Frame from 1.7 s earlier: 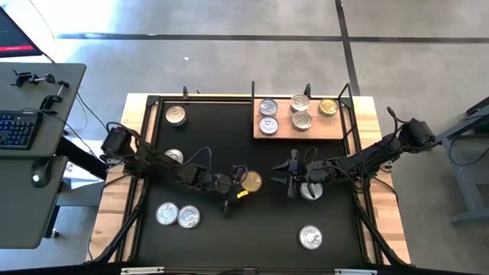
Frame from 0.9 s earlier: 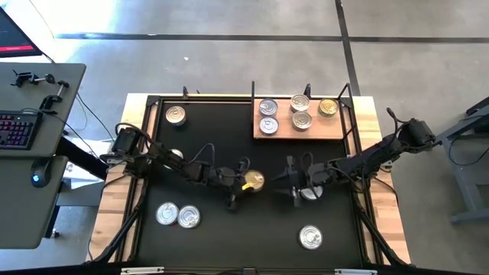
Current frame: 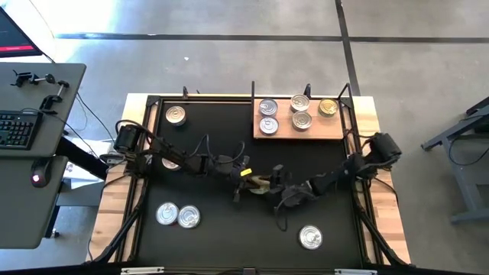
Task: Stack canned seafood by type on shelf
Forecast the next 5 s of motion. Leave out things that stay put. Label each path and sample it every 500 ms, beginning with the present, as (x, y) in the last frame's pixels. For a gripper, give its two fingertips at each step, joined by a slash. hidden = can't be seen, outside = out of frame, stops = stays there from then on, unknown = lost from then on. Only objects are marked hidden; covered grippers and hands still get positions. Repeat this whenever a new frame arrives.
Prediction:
gold-lidded can: (259, 184) (290, 163) (322, 143) (327, 131) (329, 126) stops
left gripper: (258, 176)/(258, 192) (257, 172)/(256, 190) (256, 167)/(254, 189) (256, 169)/(254, 189) (256, 170)/(254, 190) (256, 171)/(254, 191) (250, 170)/(250, 190) (246, 172)/(247, 192) (241, 176)/(244, 195) (226, 179)/(228, 191) (221, 184)/(223, 190)
right gripper: (254, 178)/(255, 191) (289, 157)/(284, 168) (325, 137)/(313, 146) (335, 126)/(319, 131) (337, 122)/(321, 126) (340, 122)/(320, 125) (300, 152)/(292, 166) (293, 166)/(289, 180) (297, 174)/(293, 184) (300, 195)/(297, 207) (303, 214)/(301, 230)

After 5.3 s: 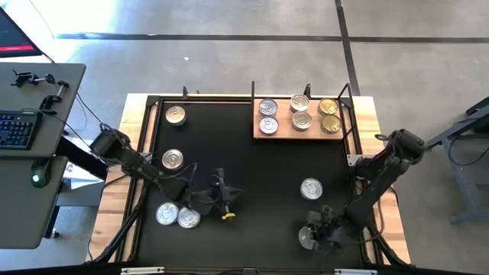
silver can with red label: (309, 237) (272, 181) (263, 168) (262, 165) (261, 165) (258, 176) (259, 177) (261, 183) (263, 187) (267, 180) (273, 138)
left gripper: (241, 189)/(243, 194) (247, 183)/(250, 191) (252, 173)/(254, 185) (257, 162)/(258, 177) (261, 157)/(261, 175) (265, 168)/(259, 186) (267, 170)/(260, 187) (267, 175)/(261, 192) (265, 179)/(262, 196) (258, 175)/(256, 196) (245, 174)/(247, 194)
right gripper: (306, 222)/(305, 244) (280, 190)/(277, 207) (277, 190)/(273, 206) (279, 197)/(275, 215) (279, 200)/(275, 219) (278, 198)/(273, 216) (271, 192)/(267, 211) (264, 186)/(262, 206) (259, 183)/(259, 201) (261, 175)/(262, 189) (269, 132)/(267, 146)

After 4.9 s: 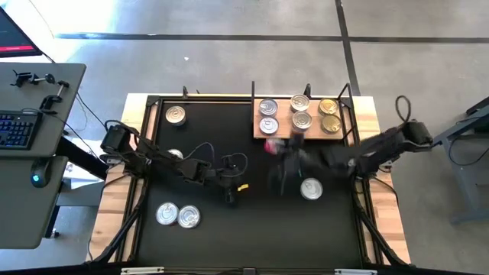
silver can with red label: (274, 147) (267, 105) stops
silver can with red label: (167, 213) (167, 213) (167, 213) (167, 213) (167, 213) (167, 213) (167, 213) (171, 210) (179, 203) (188, 197) (207, 190)
left gripper: (246, 175)/(248, 195) (242, 171)/(244, 191) (242, 170)/(244, 190) (243, 171)/(245, 184) (243, 171)/(245, 178) (232, 176)/(233, 181) (222, 188)/(223, 192) (222, 196)/(222, 202) (212, 191)/(213, 202) (203, 186)/(203, 202) (211, 180)/(211, 200)
right gripper: (270, 140)/(268, 154) (264, 100)/(263, 115) (264, 99)/(264, 115) (262, 102)/(260, 119) (259, 105)/(257, 124) (264, 147)/(264, 163) (273, 193)/(276, 205) (276, 199)/(279, 211) (276, 196)/(279, 209) (276, 192)/(278, 207) (276, 191)/(278, 206)

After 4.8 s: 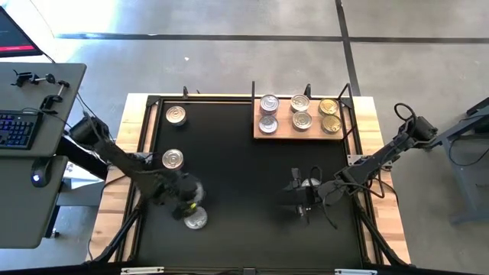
silver can with red label: (193, 192) (227, 185) (241, 183) (243, 180) (250, 179) (262, 170) (276, 136) (273, 123) (269, 122) stops
left gripper: (197, 183)/(198, 202) (231, 176)/(230, 195) (244, 173)/(244, 192) (243, 170)/(248, 188) (249, 169)/(255, 188) (262, 161)/(266, 180) (279, 128)/(278, 146) (276, 115)/(276, 132) (273, 114)/(274, 132) (272, 124)/(272, 145) (271, 152)/(267, 175)
right gripper: (276, 190)/(278, 206) (276, 191)/(278, 206) (275, 188)/(276, 201) (275, 185)/(274, 197) (279, 189)/(279, 202) (287, 193)/(287, 207) (298, 191)/(294, 203) (297, 191)/(293, 202) (297, 191)/(293, 202) (299, 190)/(296, 202) (304, 188)/(301, 202)

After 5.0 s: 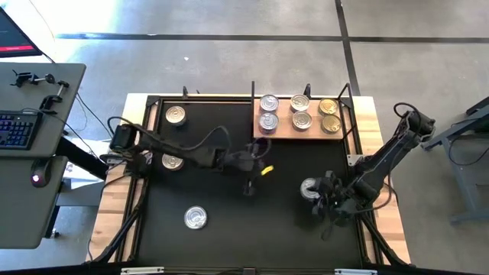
champagne-lidded can with dark label: (173, 160) hidden hidden hidden hidden (209, 172) (213, 172) (235, 179) (252, 183) (256, 185) (256, 186)
left gripper: (271, 152)/(267, 175) (238, 153)/(236, 174) (205, 154)/(204, 174) (182, 156)/(181, 174) (195, 159)/(194, 178) (209, 162)/(207, 181) (215, 163)/(215, 182) (235, 170)/(238, 189) (252, 174)/(255, 192) (256, 176)/(257, 194) (256, 177)/(257, 195)
right gripper: (304, 188)/(301, 202) (300, 180)/(296, 192) (295, 172)/(292, 183) (292, 166)/(288, 176) (290, 168)/(286, 178) (288, 170)/(284, 181) (269, 194)/(269, 207) (259, 191)/(260, 205) (255, 183)/(256, 198) (253, 181)/(255, 196) (252, 181)/(253, 194)

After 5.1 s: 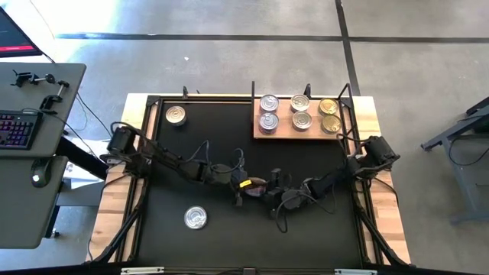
champagne-lidded can with dark label: (256, 186) (279, 146) (298, 114) (300, 115) (300, 114) (300, 110) (300, 102) stops
left gripper: (256, 177)/(257, 196) (256, 178)/(257, 189) stops
right gripper: (251, 181)/(253, 194) (276, 139)/(275, 154) (297, 107)/(293, 122) (303, 109)/(296, 124) (305, 108)/(295, 121) (306, 105)/(294, 117) (304, 97)/(294, 111) (299, 103)/(290, 117) (293, 109)/(287, 124) (290, 122)/(285, 138) (291, 145)/(285, 162)

